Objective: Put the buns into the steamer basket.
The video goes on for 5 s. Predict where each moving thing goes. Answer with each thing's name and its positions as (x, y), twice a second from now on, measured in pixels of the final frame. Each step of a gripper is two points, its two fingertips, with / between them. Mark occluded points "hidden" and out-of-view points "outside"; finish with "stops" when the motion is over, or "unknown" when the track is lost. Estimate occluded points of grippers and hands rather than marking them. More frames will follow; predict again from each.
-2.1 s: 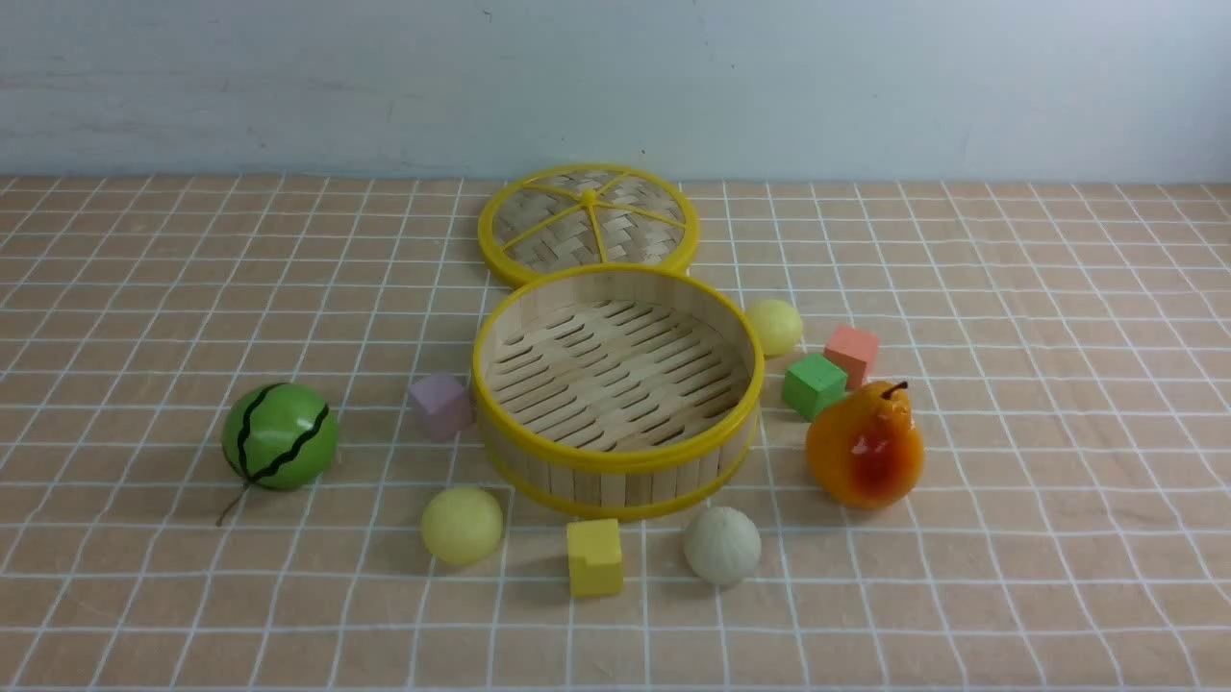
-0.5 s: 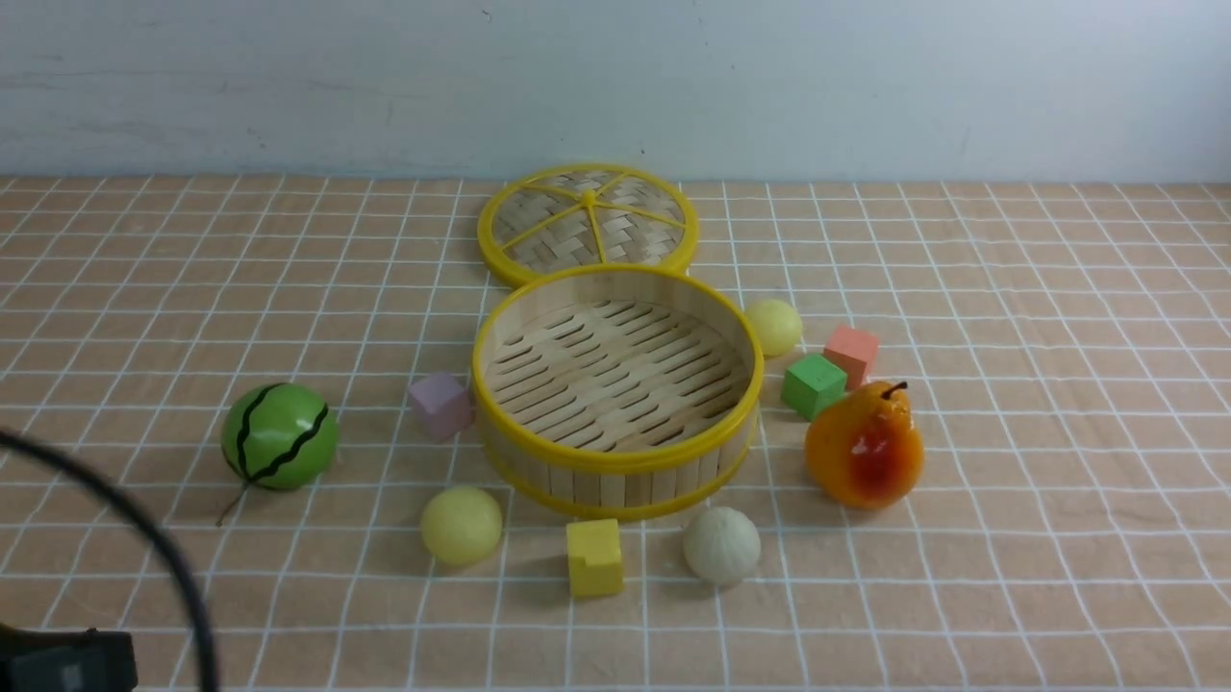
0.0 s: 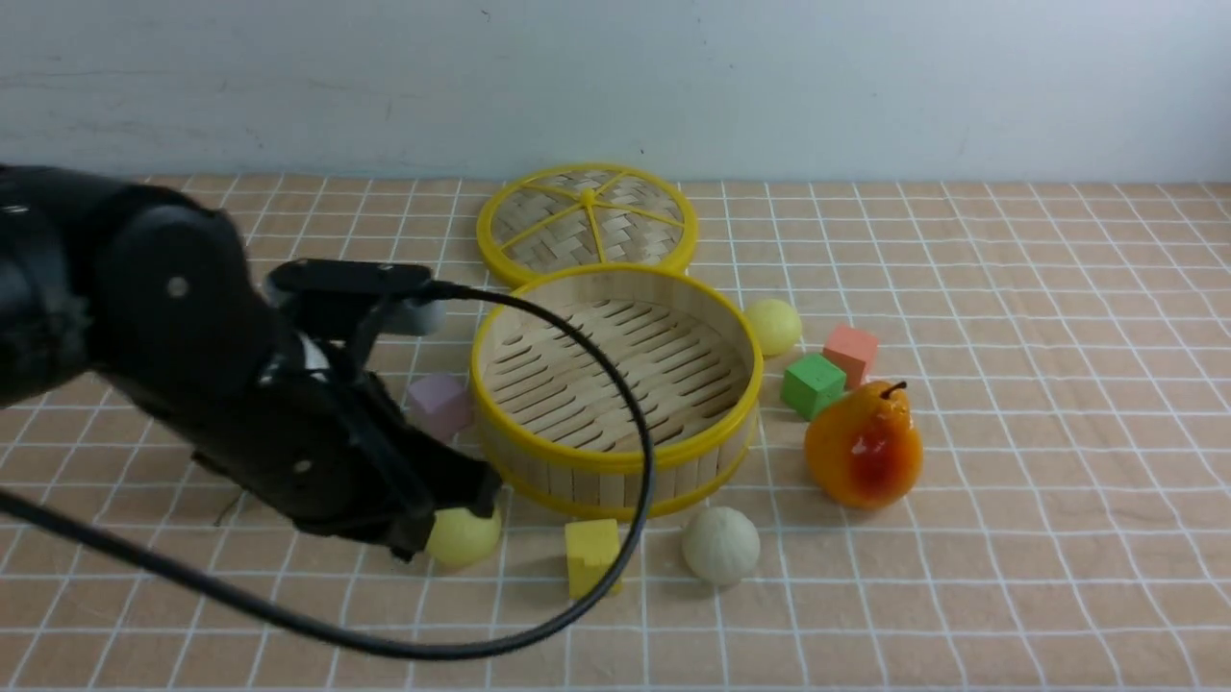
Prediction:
yellow bun: (462, 525) (460, 525) (458, 527) (456, 528) (490, 411) (553, 400) (568, 398) stops
robot's left gripper: (421, 530)/(421, 530) (481, 499)/(499, 504) (474, 497)/(510, 510) (484, 511)/(499, 516) (504, 387)/(504, 387) (583, 378)/(594, 383) (502, 266)/(562, 277) (360, 308)/(360, 308) (206, 607)/(206, 607) (183, 567)/(183, 567) (190, 581)/(190, 581)
robot's right gripper: outside outside outside outside outside outside outside outside outside outside (941, 571)/(945, 570)

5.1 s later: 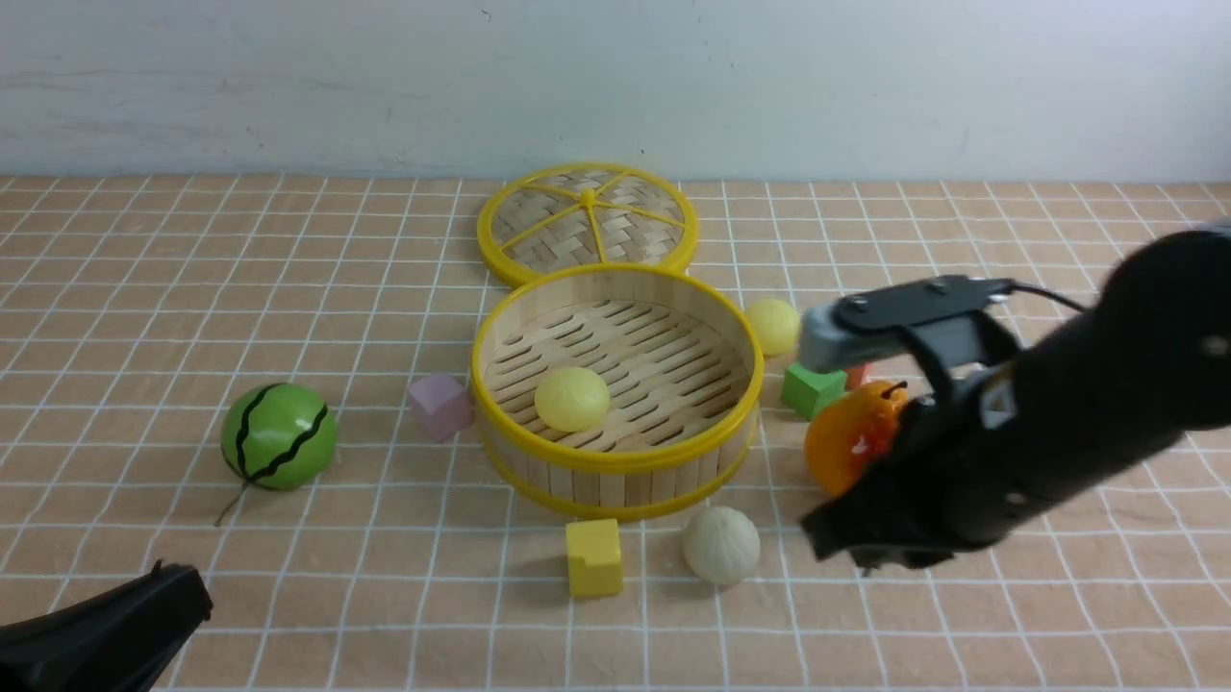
white bun: (721, 544) (721, 544) (724, 545) (715, 518) (685, 448) (667, 406) stops
yellow bun: (771, 327) (771, 327) (771, 327) (771, 327) (771, 327) (771, 327) (771, 327) (771, 324) (767, 286) (763, 248) (672, 292)
robot's left gripper: (191, 585)/(191, 585) (191, 585)/(191, 585) (190, 585)/(192, 585) (190, 585)/(192, 585) (190, 585)/(193, 585) (189, 584)/(193, 585) (201, 620)/(207, 621) (204, 635)/(212, 636) stops
robot's right gripper: (860, 549)/(866, 547) (695, 532)/(745, 511) (690, 537)/(721, 523) (705, 442)/(709, 441) (664, 397)/(676, 391) (746, 242)/(805, 224) (759, 278)/(801, 272) (755, 312)/(792, 304) (754, 314)/(778, 309) (782, 274)/(784, 274) (649, 281)/(654, 280)

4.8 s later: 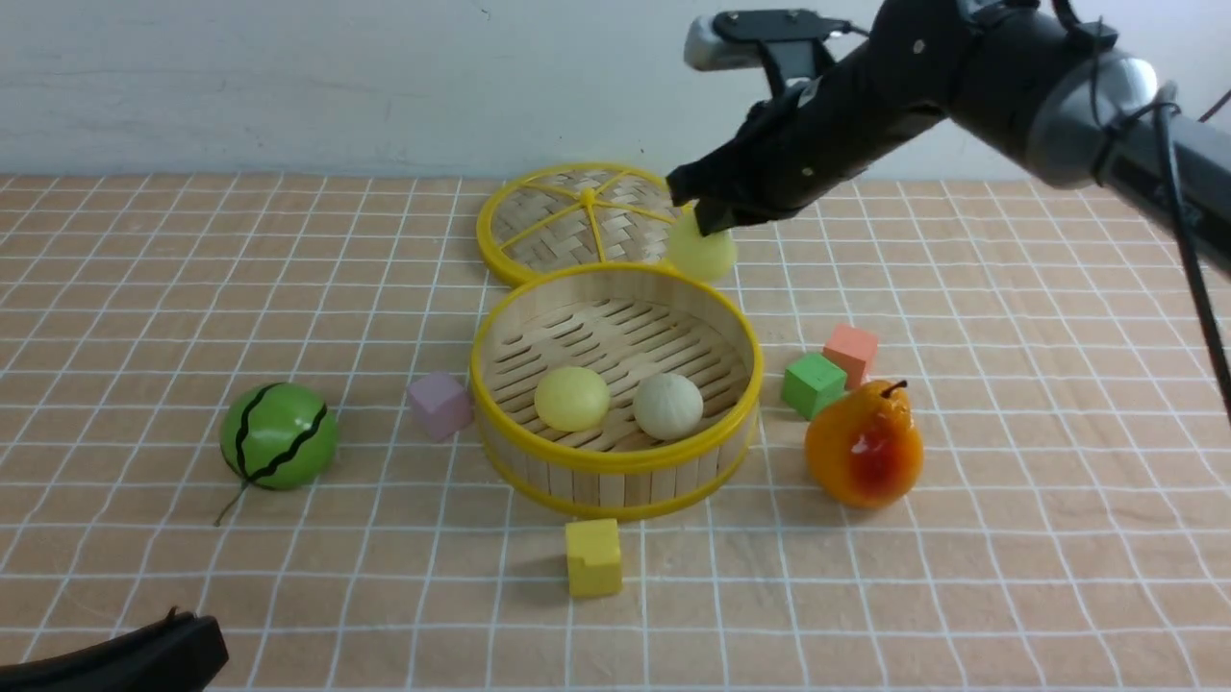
yellow bun: (700, 244) (644, 340) stops
robot's left gripper: (201, 635)/(214, 637) (201, 634)/(215, 637) (200, 635)/(216, 638) (200, 635)/(216, 638) (200, 635)/(216, 638) (200, 635)/(216, 638) (199, 635)/(217, 639) (196, 628)/(215, 632) outside outside outside
robot's right gripper: (701, 223)/(703, 223) (620, 317)/(661, 309) (861, 283)/(866, 281) (1028, 376)/(1028, 376) (1197, 372)/(1198, 372) outside outside stops

